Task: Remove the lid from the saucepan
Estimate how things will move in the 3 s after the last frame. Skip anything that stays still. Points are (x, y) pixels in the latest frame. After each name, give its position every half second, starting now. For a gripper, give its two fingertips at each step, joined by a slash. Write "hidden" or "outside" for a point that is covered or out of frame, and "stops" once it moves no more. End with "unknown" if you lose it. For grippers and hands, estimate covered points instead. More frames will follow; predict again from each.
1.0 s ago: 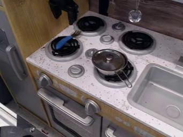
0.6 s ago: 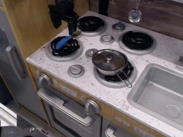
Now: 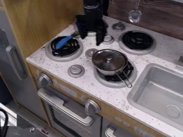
round metal lid: (109, 60) (109, 60) (110, 61) (110, 61) (113, 34) (91, 27) (80, 38)
black robot gripper: (83, 39)/(98, 45) (97, 45)/(112, 52) (102, 61)/(117, 66) (105, 62)/(114, 65) (109, 36)/(116, 39) (88, 27)/(94, 29) (77, 38)/(84, 41)

